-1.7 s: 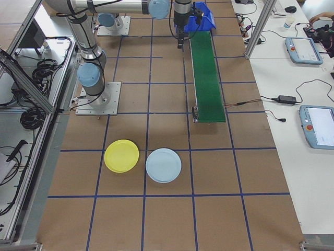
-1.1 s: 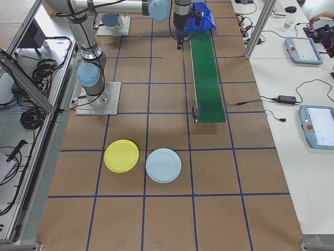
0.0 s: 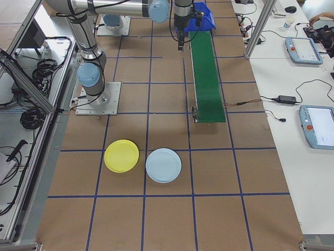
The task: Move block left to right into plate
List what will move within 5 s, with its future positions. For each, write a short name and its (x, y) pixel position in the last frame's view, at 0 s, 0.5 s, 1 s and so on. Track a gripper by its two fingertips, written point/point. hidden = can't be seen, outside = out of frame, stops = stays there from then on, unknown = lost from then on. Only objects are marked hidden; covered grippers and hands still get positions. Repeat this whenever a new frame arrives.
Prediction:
purple block: hidden hidden hidden hidden hidden hidden (204, 29) (204, 34) (205, 40) (205, 43) (205, 45)
robot's left gripper: (191, 12)/(191, 18) (187, 19)/(187, 23) (186, 19)/(186, 21) (190, 2)/(190, 5) (195, 0)/(195, 3) (200, 21)/(201, 23) (200, 28)/(201, 33) (200, 16)/(201, 22) (202, 1)/(202, 8) (201, 6)/(200, 12) (200, 13)/(199, 19)

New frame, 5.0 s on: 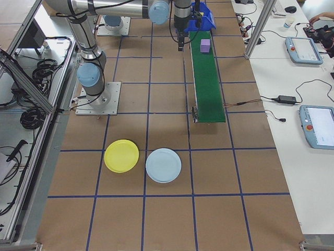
purple block: (205, 45) (206, 49) (206, 52) hidden hidden hidden hidden hidden hidden hidden hidden
yellow block: hidden hidden hidden hidden hidden (198, 16) (200, 26) (201, 35) (202, 40) (203, 43) (203, 46)
robot's left gripper: (200, 13)/(199, 19) (201, 17)/(199, 22) (201, 20)/(200, 24) (203, 11)/(202, 14) (202, 1)/(201, 4) (201, 17)/(200, 20) (204, 24)/(202, 30) (199, 7)/(199, 13) outside outside outside
robot's right gripper: (178, 42)/(178, 52) (178, 42)/(178, 52) (178, 42)/(178, 52) (181, 46)/(182, 57) (189, 65)/(190, 78) (200, 90)/(202, 103) (205, 90)/(206, 104) (211, 86)/(210, 101) (212, 84)/(212, 99) stops

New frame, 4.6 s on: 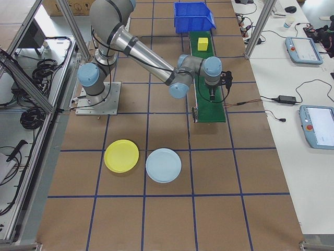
purple block: hidden hidden (211, 89) (211, 92) (203, 107) (189, 130) (175, 149) (163, 160) (159, 165) stops
yellow block: (203, 44) (203, 47) (204, 50) (204, 53) (205, 57) (205, 61) (206, 65) (206, 68) (207, 72) (207, 74) hidden
robot's right gripper: (211, 85)/(211, 99) (213, 83)/(212, 98) (213, 80)/(213, 95) (212, 89)/(212, 97) (211, 100)/(211, 102) (201, 123)/(201, 125) (168, 151)/(169, 159) (157, 155)/(158, 173) (167, 147)/(167, 164) (193, 121)/(193, 136) (203, 98)/(202, 113)

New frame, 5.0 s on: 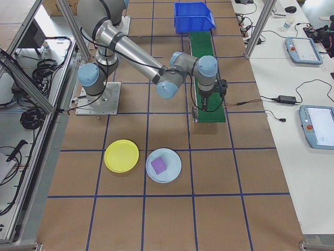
yellow block: hidden hidden (210, 90) (209, 94) (207, 99) (193, 110) (163, 129) (136, 145) (129, 151) (126, 154) (125, 155)
robot's right gripper: (203, 98)/(202, 113) (209, 84)/(208, 98) (211, 84)/(210, 98) (211, 89)/(211, 99) (209, 99)/(209, 103) (193, 114)/(193, 118) (155, 135)/(155, 140) (131, 143)/(129, 153) (126, 143)/(120, 160) (126, 144)/(120, 160) (146, 130)/(140, 144)

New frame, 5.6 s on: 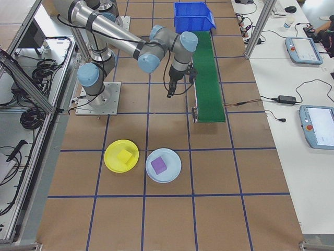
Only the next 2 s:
robot's right gripper: (169, 86)/(166, 98) (177, 55)/(178, 65) (183, 38)/(184, 49) (181, 36)/(180, 47) (180, 36)/(179, 47)

